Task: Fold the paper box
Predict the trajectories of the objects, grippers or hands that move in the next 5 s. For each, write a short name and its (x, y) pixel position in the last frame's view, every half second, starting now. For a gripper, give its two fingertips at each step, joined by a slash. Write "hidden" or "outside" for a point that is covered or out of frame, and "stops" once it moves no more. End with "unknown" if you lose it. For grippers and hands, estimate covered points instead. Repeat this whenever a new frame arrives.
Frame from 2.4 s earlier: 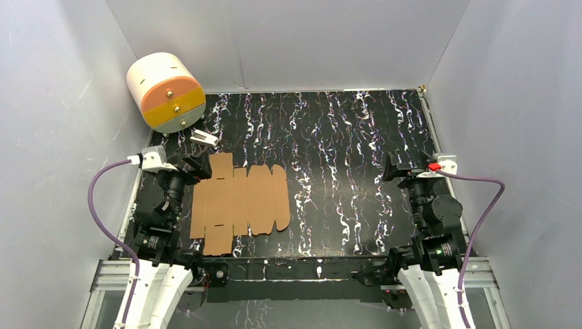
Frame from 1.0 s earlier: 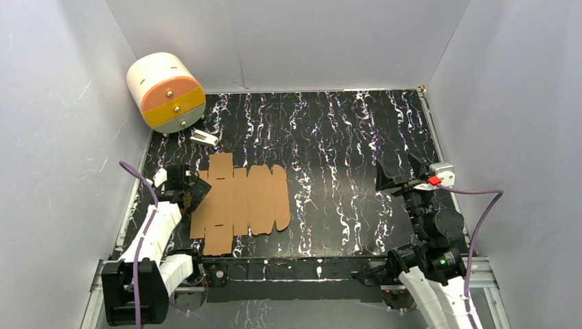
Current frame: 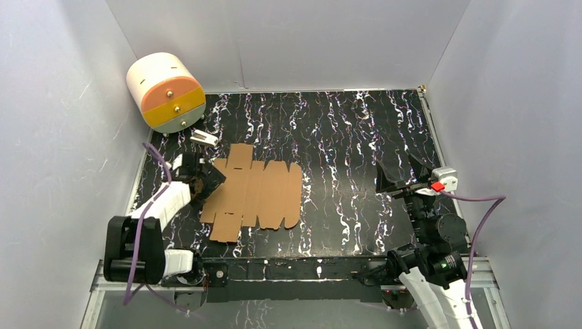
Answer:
flat brown cardboard box blank: (251, 193) (280, 181) (286, 179) (286, 179) (286, 180) (286, 181) (286, 182) stops
robot's left gripper: (207, 200)/(223, 182) (244, 165)/(263, 155) (234, 171)/(255, 160) (217, 184)/(239, 174) (204, 173)/(230, 168) (201, 174)/(226, 168) (200, 174)/(225, 168) (202, 177)/(226, 169) (205, 180)/(225, 169) (221, 166)/(236, 156) (226, 167)/(236, 161)
robot's right gripper: (378, 159)/(409, 154) (378, 159)/(409, 154) (371, 159)/(400, 153) (343, 152)/(367, 145) (324, 156)/(345, 152) (318, 167)/(338, 165) (320, 185)/(340, 183) (305, 215)/(324, 211) (301, 191)/(322, 185) (296, 169)/(316, 165) (297, 165)/(316, 162)

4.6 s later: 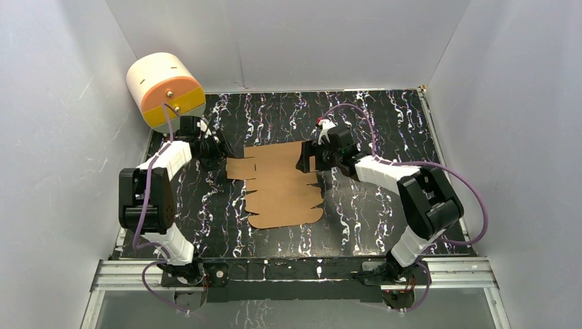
robot's left gripper: (223, 166)/(236, 157) (227, 168)/(235, 163) (238, 163)/(238, 163) (242, 162)/(245, 162) (249, 162)/(255, 163) (236, 158)/(248, 155) (219, 166)/(226, 160) (228, 172)/(234, 167) (241, 173)/(247, 167) (249, 170)/(254, 167) (257, 167)/(263, 165)

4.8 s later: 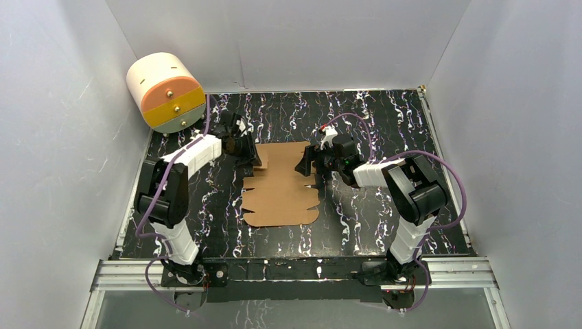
flat brown cardboard box blank: (281, 184) (281, 184) (279, 184) (278, 184) (278, 184) (282, 190) (286, 201) stops
robot's left gripper: (255, 166)/(261, 164) (254, 170)/(262, 168) (242, 167)/(258, 163) (236, 163)/(255, 157) (238, 154)/(248, 152) (244, 161)/(244, 161) (239, 179)/(242, 179) (233, 164)/(244, 161) (239, 165)/(251, 159) (242, 166)/(254, 160) (244, 169)/(256, 162)

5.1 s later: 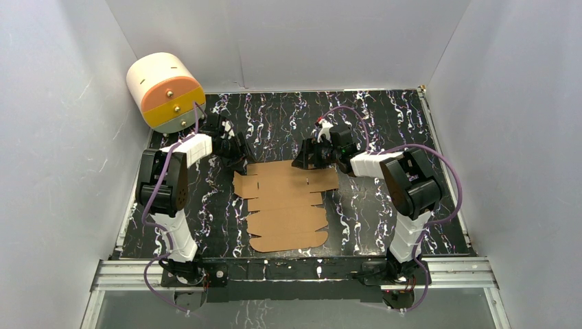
robot's left gripper: (244, 169)/(256, 162) (248, 168)/(259, 161) (251, 165)/(260, 158) (260, 163)/(270, 156) (260, 166)/(270, 159) (256, 157)/(268, 152) (267, 167)/(278, 163) (270, 173)/(281, 169) (271, 173)/(282, 170) (272, 173)/(284, 168) (272, 172)/(287, 167)
robot's right gripper: (293, 163)/(309, 160) (293, 164)/(309, 162) (293, 165)/(309, 162) (293, 165)/(309, 162) (294, 166)/(310, 163) (300, 161)/(318, 158) (307, 163)/(324, 164) (306, 164)/(317, 166) (307, 163)/(312, 163) (294, 159)/(300, 159) (297, 160)/(306, 159)

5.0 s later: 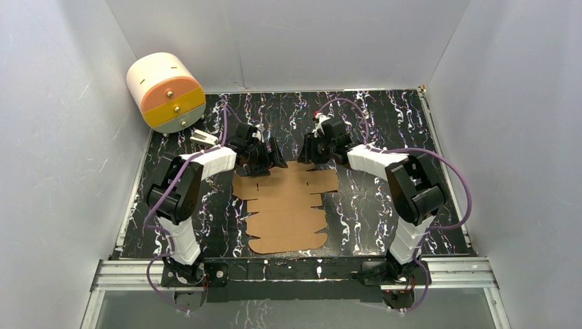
robot's left gripper: (272, 172)/(287, 167) (272, 173)/(289, 166) (272, 172)/(289, 165) (272, 172)/(289, 165) (272, 172)/(289, 165) (273, 172)/(289, 165) (266, 171)/(284, 165) (272, 184)/(291, 179) (273, 188)/(291, 183) stops
robot's right gripper: (299, 159)/(308, 159) (307, 159)/(318, 159) (306, 164)/(312, 164) (299, 165)/(306, 165) (297, 163)/(305, 163) (295, 162)/(304, 161) (307, 155)/(321, 153) (330, 172)/(343, 172) (329, 175)/(337, 176) (329, 175)/(330, 175) (322, 173)/(324, 173)

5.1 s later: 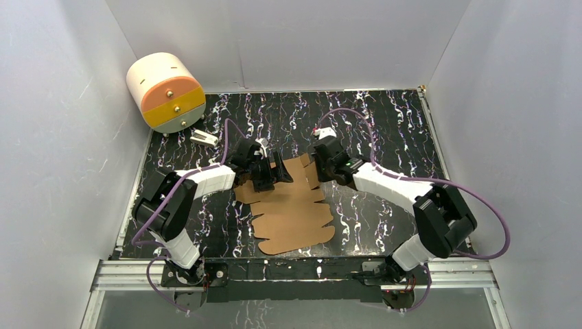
robot's left gripper: (276, 187)/(292, 181) (277, 186)/(293, 180) (276, 186)/(292, 180) (272, 189)/(289, 183) (273, 192)/(290, 186) (272, 198)/(289, 192) stops
robot's right gripper: (320, 173)/(321, 173) (299, 175)/(301, 174) (298, 176)/(303, 174) (308, 177)/(322, 172) (314, 186)/(332, 183) (307, 190)/(326, 188) (306, 192)/(325, 190) (305, 193)/(322, 191) (307, 192)/(323, 190) (306, 189)/(321, 187) (311, 194)/(328, 193)

